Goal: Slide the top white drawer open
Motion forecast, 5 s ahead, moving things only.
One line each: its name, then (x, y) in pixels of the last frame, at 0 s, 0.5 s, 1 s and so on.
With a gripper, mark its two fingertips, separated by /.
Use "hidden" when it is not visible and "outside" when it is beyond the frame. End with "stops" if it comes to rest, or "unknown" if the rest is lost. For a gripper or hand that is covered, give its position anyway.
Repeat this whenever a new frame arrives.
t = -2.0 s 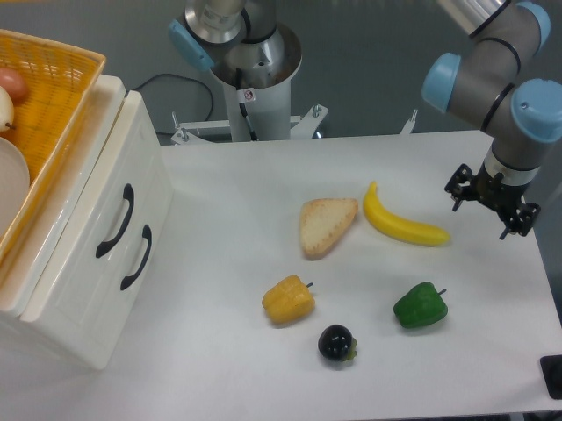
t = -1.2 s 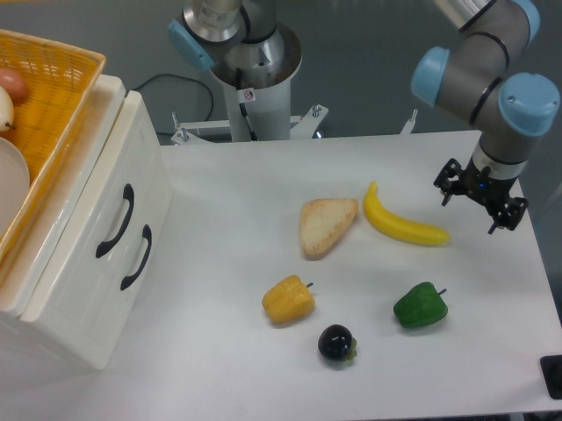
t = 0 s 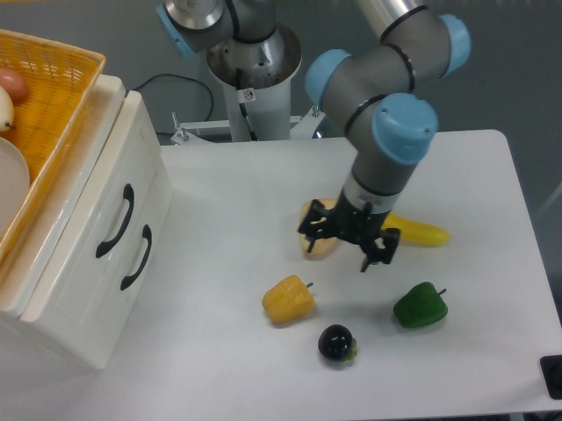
gripper: (360, 269)/(311, 251) (312, 257)/(262, 241) (259, 250)/(208, 232) (222, 242)/(172, 222) (204, 234)/(155, 211) (191, 233)/(141, 209) (179, 233)/(130, 209) (173, 234)/(126, 210) (166, 235)/(122, 212) (161, 233)/(122, 213) (150, 232)/(115, 213)

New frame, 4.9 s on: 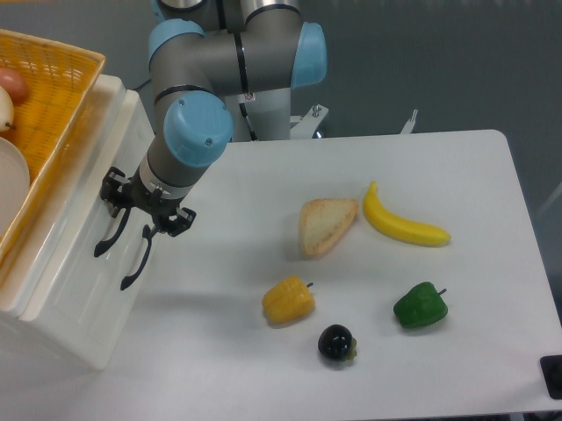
white drawer with black handle: (54, 213) (54, 213) (58, 214) (60, 215) (62, 216) (69, 218) (79, 220) (88, 223) (97, 227) (104, 229) (112, 231)
gripper: (152, 232)/(116, 213) (145, 230)/(118, 216) (136, 227)/(122, 219) (136, 226)/(125, 220) (137, 226)/(126, 220) (144, 228)/(133, 223) (155, 232)/(144, 227) (165, 236)/(154, 231) (177, 242)/(166, 237) (186, 244)/(174, 239) (194, 245)/(183, 240)

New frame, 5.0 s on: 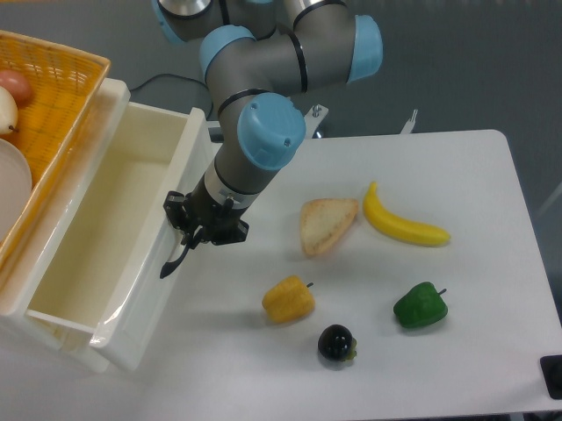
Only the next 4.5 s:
white drawer with black handle: (112, 231) (120, 232) (127, 234) stops
gripper: (194, 245)/(183, 240) (200, 247)/(189, 242) (208, 249)/(197, 244) (214, 250)/(203, 246) (225, 253)/(199, 242) (230, 256)/(200, 244) (250, 259)/(214, 246) (307, 267)/(263, 255) (379, 256)/(327, 244) (433, 249)/(383, 229)

